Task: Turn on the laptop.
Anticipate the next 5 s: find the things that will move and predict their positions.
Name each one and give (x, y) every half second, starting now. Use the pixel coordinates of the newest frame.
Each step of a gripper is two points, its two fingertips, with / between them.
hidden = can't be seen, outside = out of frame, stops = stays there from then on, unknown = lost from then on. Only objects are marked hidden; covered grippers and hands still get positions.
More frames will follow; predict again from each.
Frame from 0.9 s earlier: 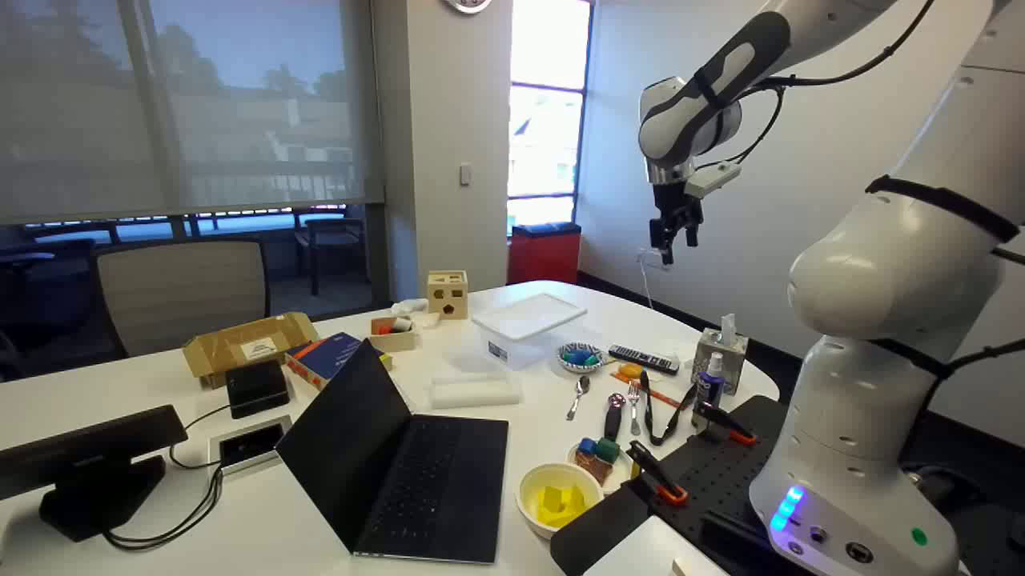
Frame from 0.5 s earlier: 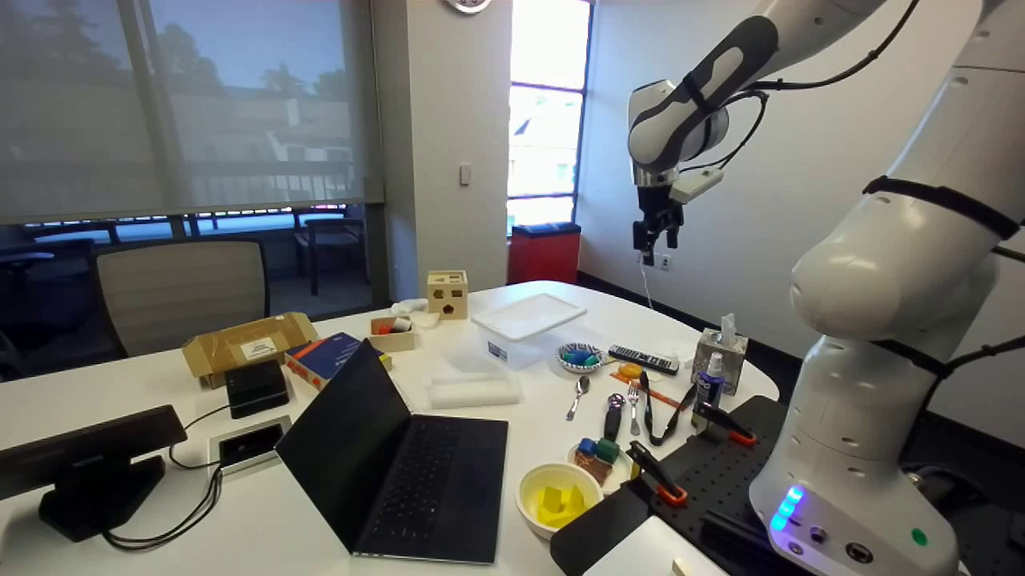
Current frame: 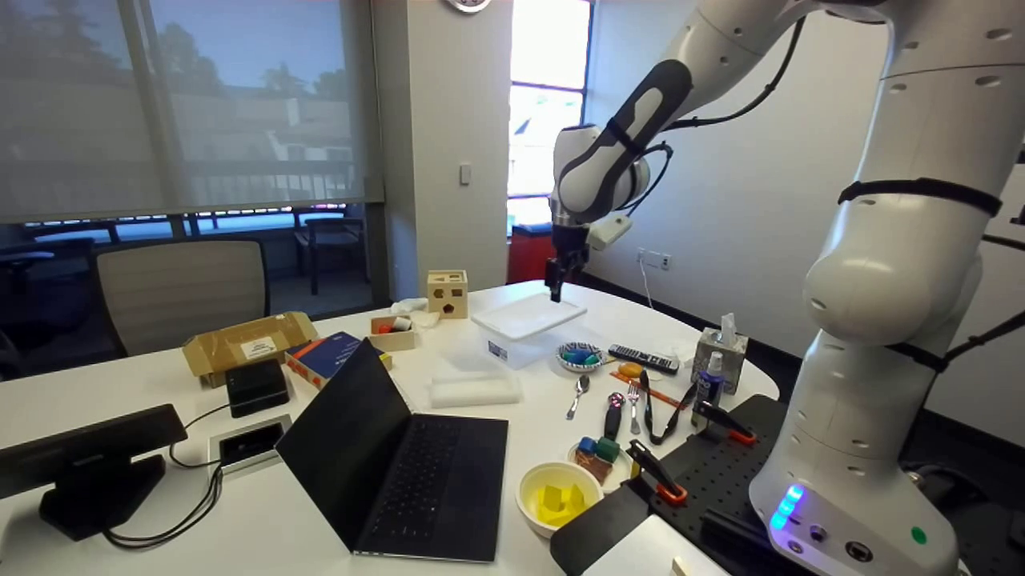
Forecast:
gripper: (572, 284)/(554, 301) (477, 333)/(458, 354) (435, 378)/(418, 396) (426, 401)/(421, 405) (419, 409)/(419, 409) (416, 416)/(416, 416) (416, 419)/(415, 419) (417, 420)/(417, 420) (417, 420)/(417, 420) (423, 415)/(422, 415) (429, 398)/(415, 407)

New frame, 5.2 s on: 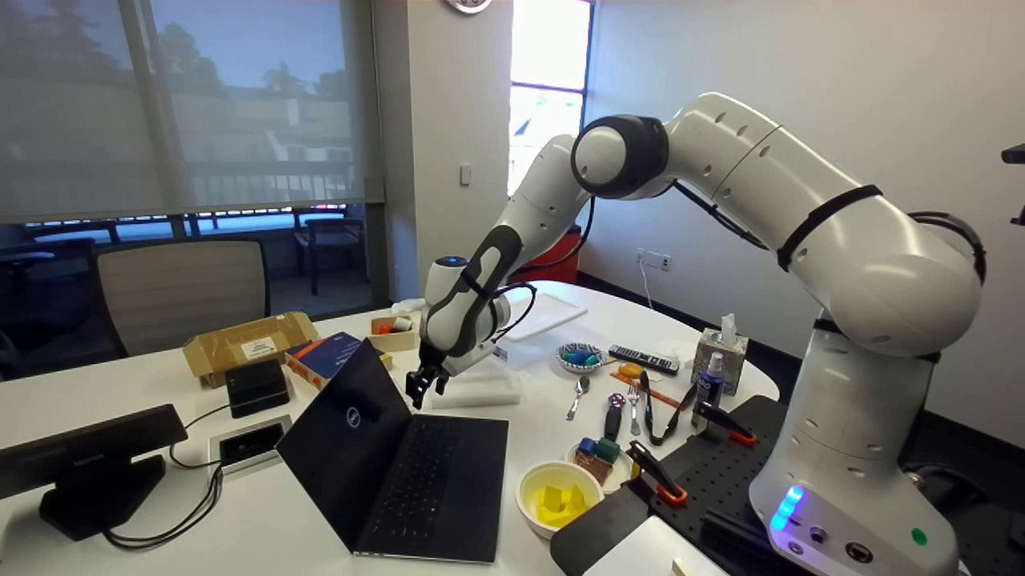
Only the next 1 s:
gripper: (438, 392)/(418, 405) (461, 376)/(439, 395) (470, 366)/(449, 386)

